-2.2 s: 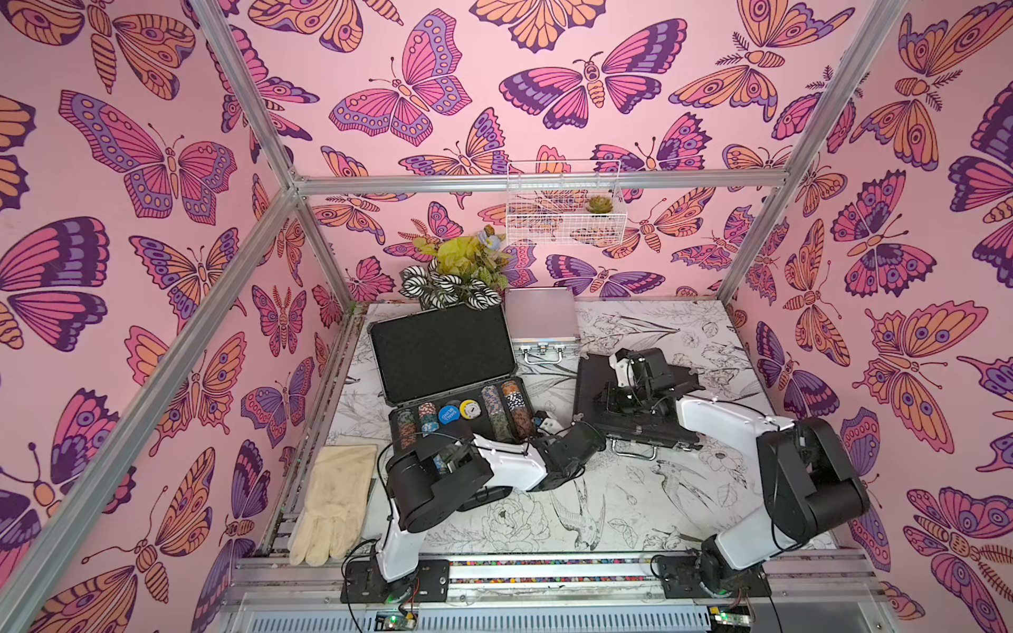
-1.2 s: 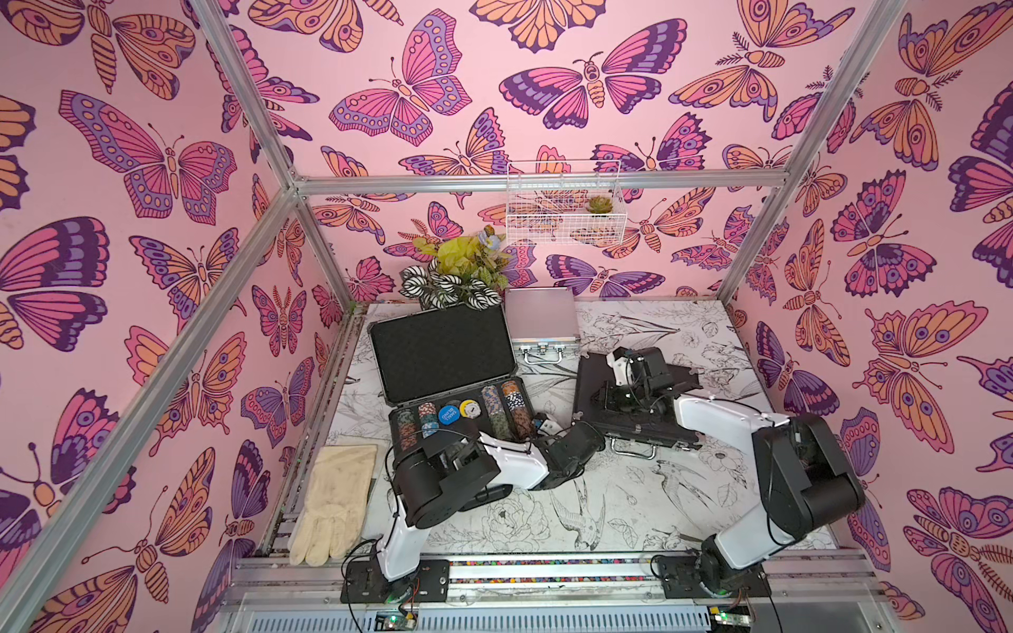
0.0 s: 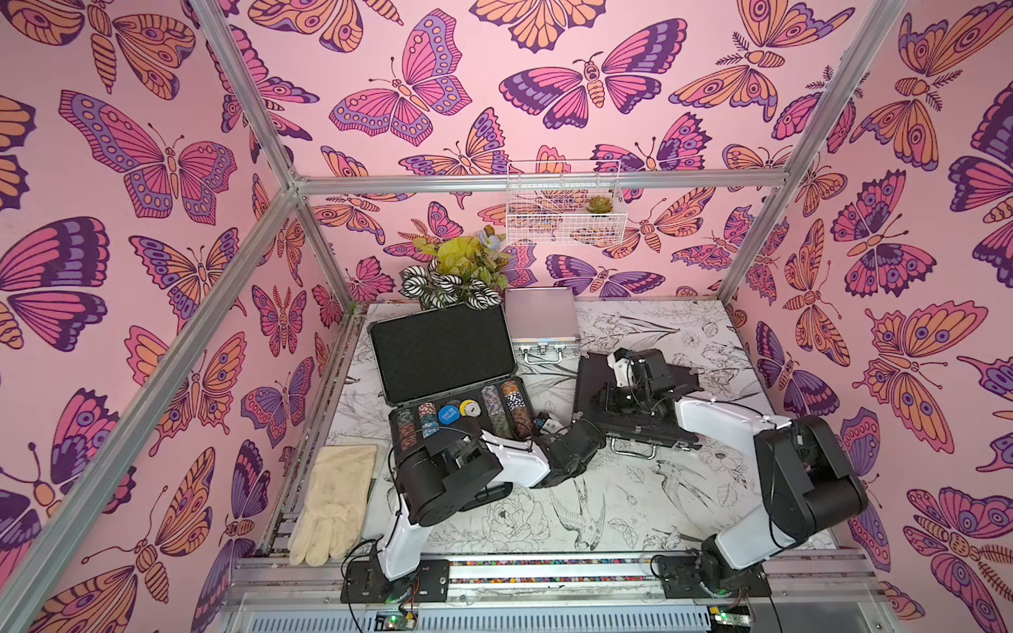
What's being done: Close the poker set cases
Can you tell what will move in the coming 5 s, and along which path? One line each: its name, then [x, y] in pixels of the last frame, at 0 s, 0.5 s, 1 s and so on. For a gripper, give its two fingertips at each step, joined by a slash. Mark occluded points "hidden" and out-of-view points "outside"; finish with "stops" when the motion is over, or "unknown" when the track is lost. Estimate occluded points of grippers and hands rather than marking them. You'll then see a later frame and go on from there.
robot's left gripper: [590, 442]/[590, 441] [585, 440]/[585, 440] [578, 436]/[578, 435] [585, 439]/[585, 439] [586, 436]/[586, 436] [595, 438]/[595, 437] [593, 439]/[593, 439] [595, 438]/[596, 437] [595, 415]/[596, 414] [593, 394]/[610, 393] [586, 400]/[603, 402]
robot's right gripper: [591, 401]/[593, 401] [590, 401]/[592, 402] [590, 401]/[592, 401] [591, 401]/[593, 401] [593, 399]/[594, 399] [591, 398]/[592, 399] [592, 400]/[593, 401] [592, 401]/[593, 401] [593, 400]/[595, 400] [612, 411]/[615, 412] [626, 420]/[630, 421]

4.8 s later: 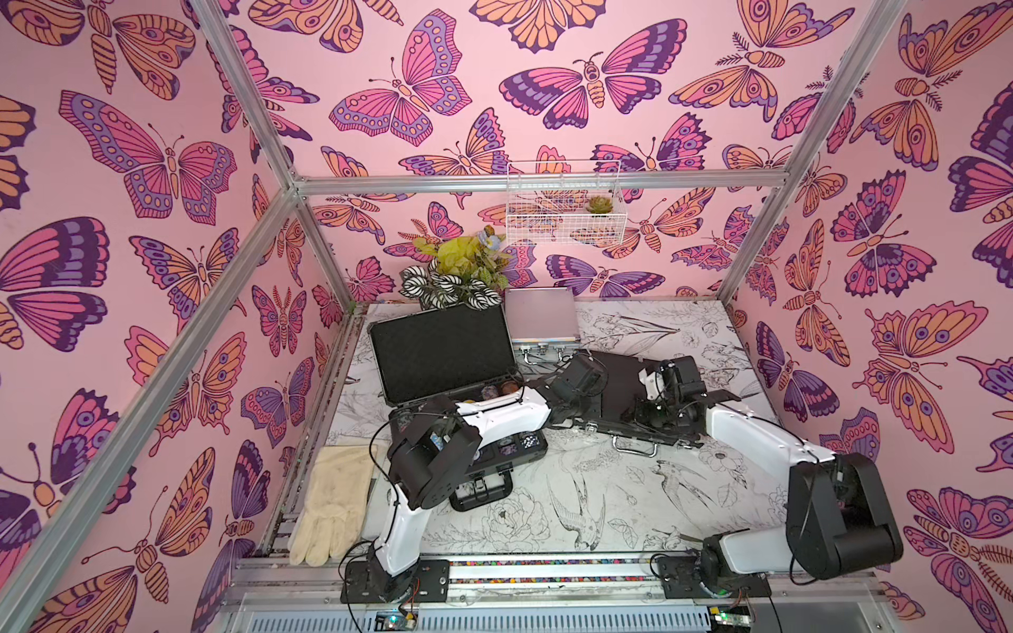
robot's right gripper: [620, 416]/[623, 417] [629, 422]/[632, 424] [636, 431]/[645, 435] [669, 409]/[680, 417] [674, 440]/[680, 444] [676, 446]/[681, 449] [683, 436]/[687, 438] [677, 454]/[681, 456] [661, 423]/[688, 453] stops

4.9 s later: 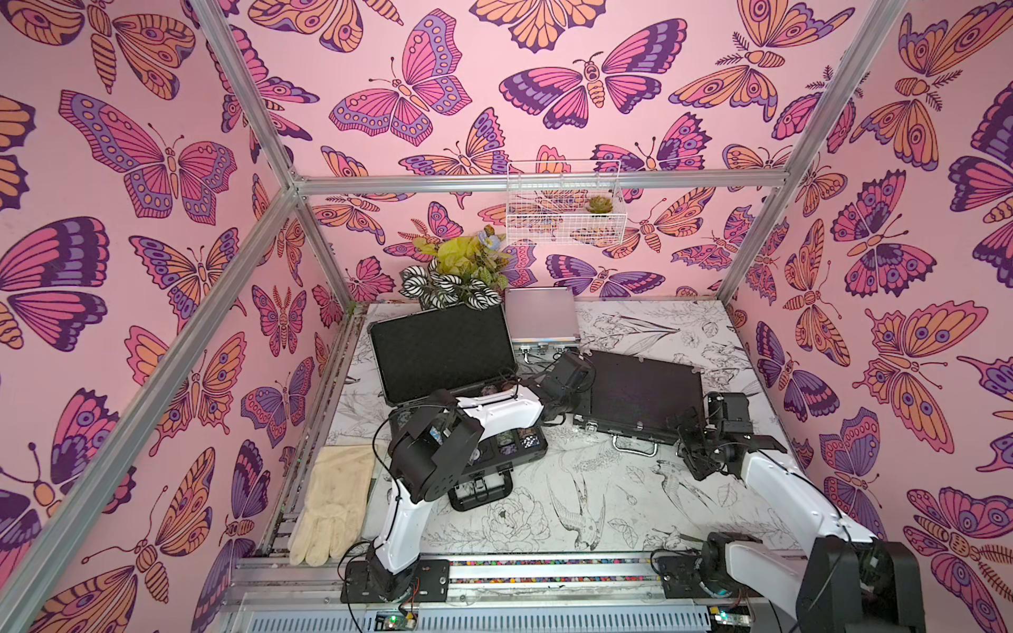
robot's right gripper: [666, 420]/[683, 457] [668, 418]/[685, 455] [669, 413]/[686, 448] [667, 415]/[681, 448] [664, 415]/[676, 446] [668, 412]/[679, 442] stops

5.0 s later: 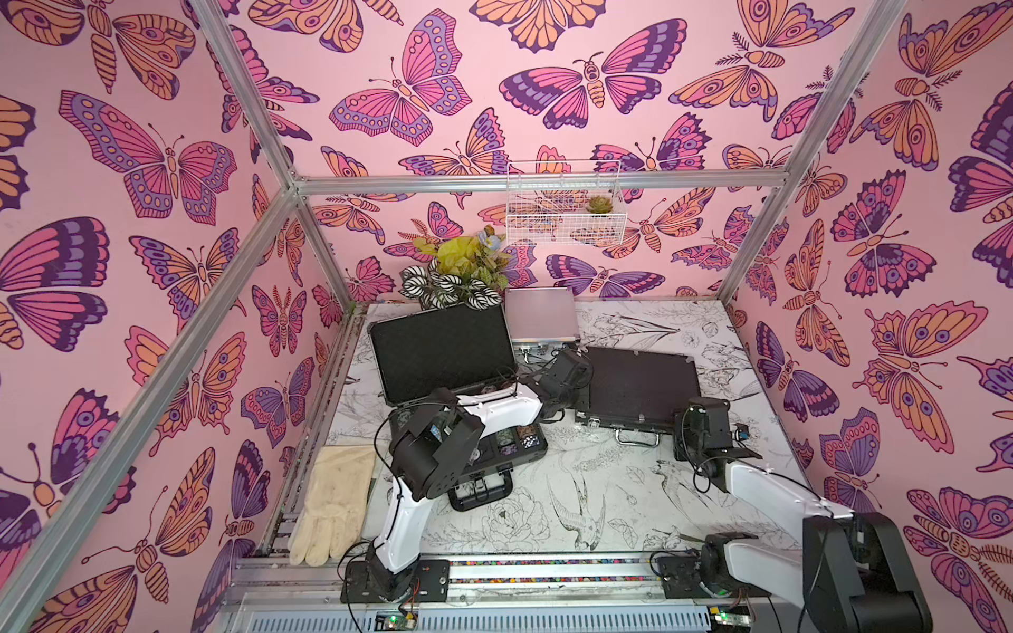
robot's right gripper: [677, 410]/[679, 437] [678, 413]/[684, 443] [681, 408]/[686, 438] [682, 406]/[685, 435] [675, 405]/[678, 434] [678, 407]/[684, 436] [666, 399]/[680, 420] [622, 418]/[635, 426] [614, 431]/[623, 434] stops

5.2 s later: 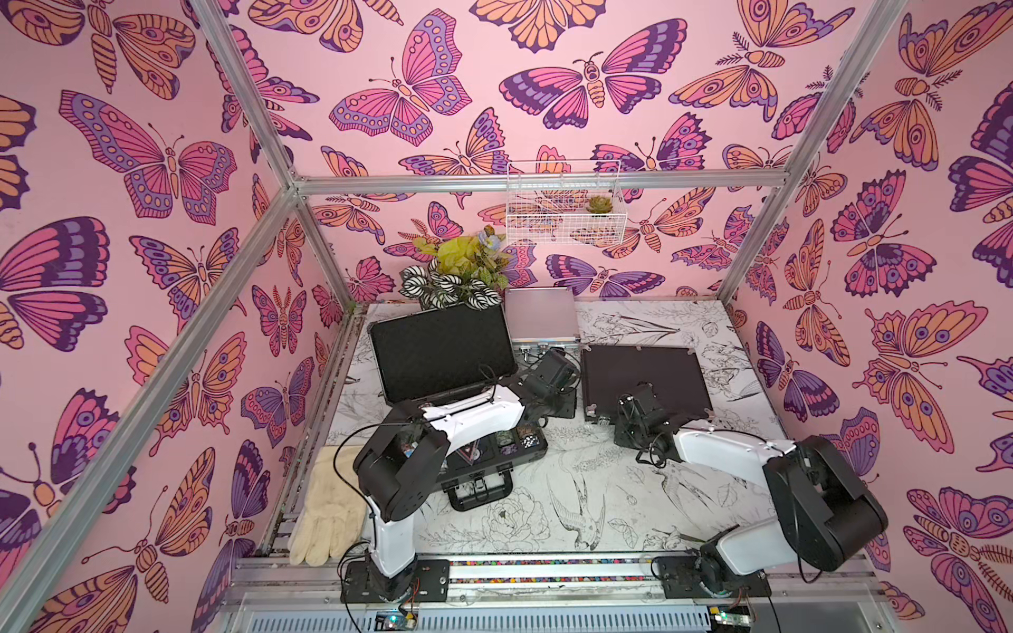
dark poker case with silver handle: [644, 386] [649, 379] [652, 373] [652, 373] [652, 373] [650, 366] [644, 349] [636, 333] [631, 323] stops
robot's left gripper: [561, 401]/[574, 402] [544, 391]/[557, 391] [538, 393]/[552, 393] [533, 393]/[549, 393] [528, 395]/[545, 395] [525, 393]/[542, 393] [525, 394]/[542, 394] [525, 396]/[541, 396] [519, 399]/[536, 399] [517, 406]/[534, 406] [493, 408]/[511, 406]
robot's right gripper: [625, 430]/[630, 431] [630, 421]/[635, 423] [624, 408]/[643, 412] [645, 391]/[664, 404] [643, 391]/[658, 410] [645, 382]/[659, 400] [640, 364]/[654, 380] [630, 349]/[644, 362] [621, 333]/[635, 346] [619, 335]/[634, 347] [571, 364]/[588, 368]

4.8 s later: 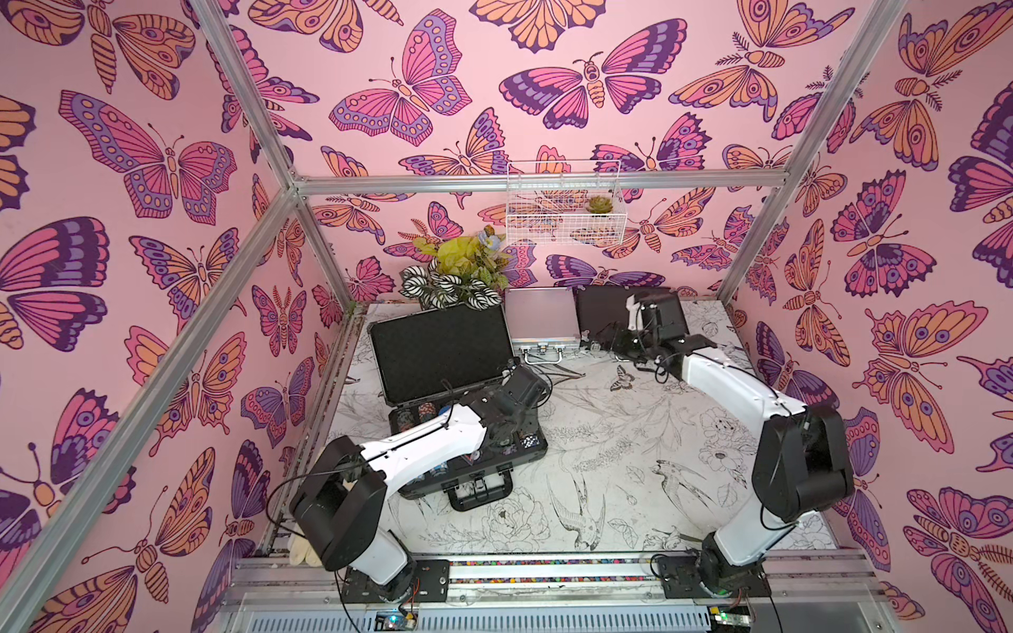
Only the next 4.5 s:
robot's left gripper: [510, 409]/[529, 409] [492, 439]/[510, 437] [494, 479]/[514, 476] [496, 480]/[513, 477] [499, 481]/[513, 480] [499, 481]/[516, 480] [503, 481]/[516, 480] [504, 481]/[513, 480] [505, 484]/[514, 484] [526, 477]/[537, 478]
robot's right gripper: [596, 334]/[613, 342] [558, 388]/[575, 391] [562, 389]/[579, 392] [563, 389]/[580, 392] stops

